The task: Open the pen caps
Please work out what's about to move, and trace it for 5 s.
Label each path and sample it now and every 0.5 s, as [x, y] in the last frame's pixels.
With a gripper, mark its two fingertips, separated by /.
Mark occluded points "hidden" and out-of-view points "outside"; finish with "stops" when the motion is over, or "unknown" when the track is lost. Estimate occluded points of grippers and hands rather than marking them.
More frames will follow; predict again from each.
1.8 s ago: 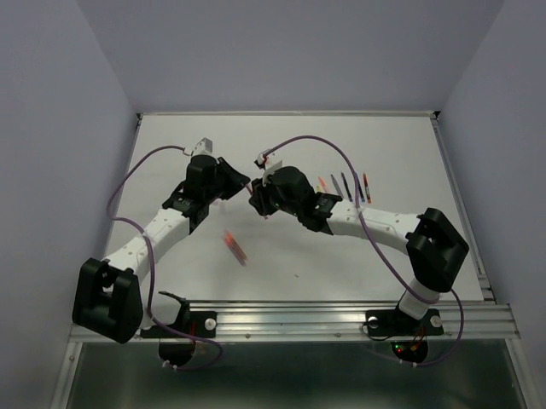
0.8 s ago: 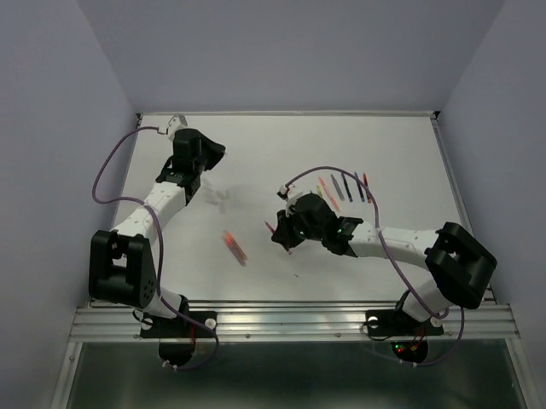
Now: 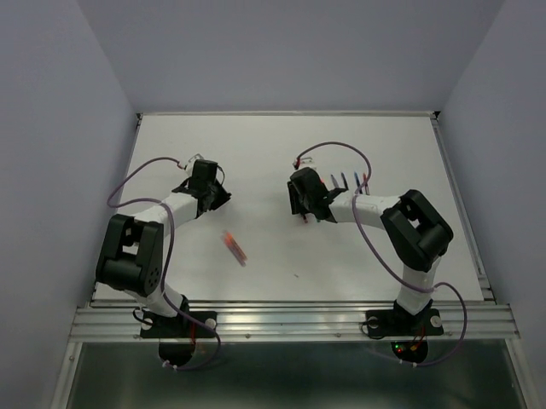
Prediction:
orange and grey highlighter: [236, 245] [236, 245] [236, 245] [236, 245] [236, 245] hidden hidden hidden hidden [259, 209] [258, 206]
translucent orange cap: [228, 234] [228, 234] hidden hidden hidden hidden hidden hidden hidden [251, 199] [250, 196]
robot's left gripper: [225, 199]/[228, 198] [229, 204]/[232, 202] [225, 206]/[234, 200] [205, 179]/[228, 163] [181, 194]/[203, 176] [182, 197]/[203, 178] [183, 196]/[204, 178] [183, 196]/[205, 178] [202, 192]/[223, 177] [236, 196]/[255, 184] [245, 193]/[255, 187]
robot's right gripper: [294, 204]/[306, 201] [282, 190]/[308, 183] [279, 191]/[305, 183] [253, 234]/[274, 218] [232, 243]/[253, 225] [234, 243]/[255, 225] [236, 243]/[255, 227] [249, 237]/[251, 235] [264, 233]/[265, 232] [259, 209]/[260, 208] [255, 202]/[257, 201]

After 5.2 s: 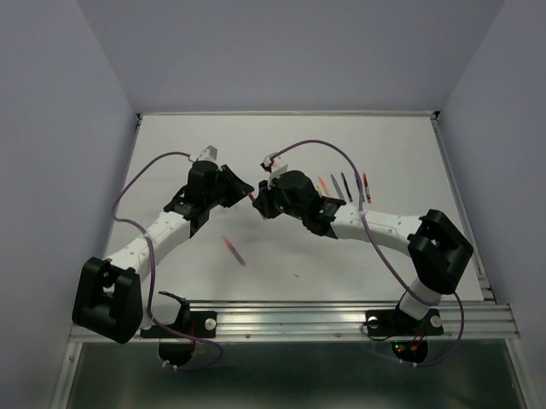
orange and grey highlighter: [257, 204] [258, 203] [279, 258] [291, 226] [296, 213] stops
pink and grey highlighter: [235, 251] [235, 251] [235, 251] [235, 251] [235, 251] [235, 251] [235, 251] [235, 251] [235, 251] hidden [259, 208]
translucent orange cap: [250, 195] [251, 193] hidden hidden hidden hidden [211, 218] stops
translucent pink cap: [226, 240] [226, 240] [226, 240] [226, 240] [226, 240] [226, 240] [226, 240] [226, 240] hidden hidden [252, 197]
robot's left gripper: [250, 190]/[252, 188] [250, 185]/[251, 184] [220, 135]/[222, 133] [213, 191]/[215, 189] [209, 211]/[211, 209] [206, 220]/[215, 214] [202, 218]/[217, 206] [186, 193]/[207, 175] [185, 196]/[206, 177] [195, 196]/[216, 179] [229, 200]/[251, 187]
robot's right gripper: [253, 202]/[255, 201] [253, 206]/[254, 204] [275, 258]/[276, 257] [290, 217]/[292, 217] [289, 210]/[299, 207] [273, 209]/[297, 198] [267, 230]/[288, 215] [236, 261]/[254, 240] [236, 252]/[243, 244] [255, 248]/[256, 247] [259, 211]/[261, 210]

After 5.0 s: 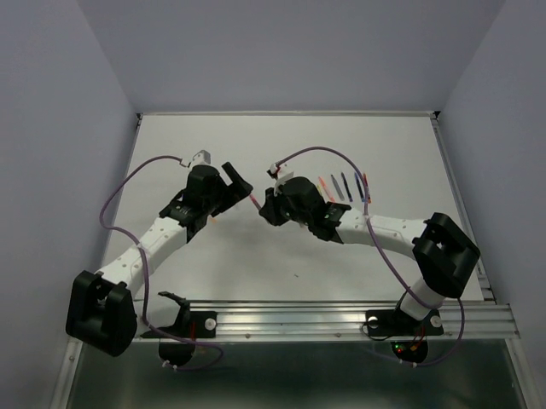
pink and grey highlighter: [259, 208] [257, 209] [256, 207] [231, 173] [234, 170] [251, 182] [269, 202] [286, 228] [289, 225] [292, 225] [295, 225]
translucent pink cap: [252, 197] [249, 197] [249, 196] [222, 165] [225, 162] [243, 172] [243, 175] [221, 170] hidden hidden [229, 225]
robot's left gripper: [229, 200]/[251, 187] [247, 193]/[250, 191] [247, 190]/[249, 188] [221, 158]/[223, 156] [216, 156]/[218, 153] [245, 169]/[248, 167] [233, 149]/[236, 147] [219, 170]/[222, 168] [232, 209]/[235, 208] [228, 220]/[231, 219] [220, 221]/[237, 211]
robot's right gripper: [259, 211]/[261, 210] [255, 211]/[257, 210] [254, 214]/[256, 213] [264, 252]/[264, 252] [253, 233]/[267, 222] [250, 191]/[253, 190] [271, 229]/[272, 228] [283, 233]/[285, 232] [287, 226]/[294, 223] [285, 218]/[298, 212] [286, 197]/[314, 190]

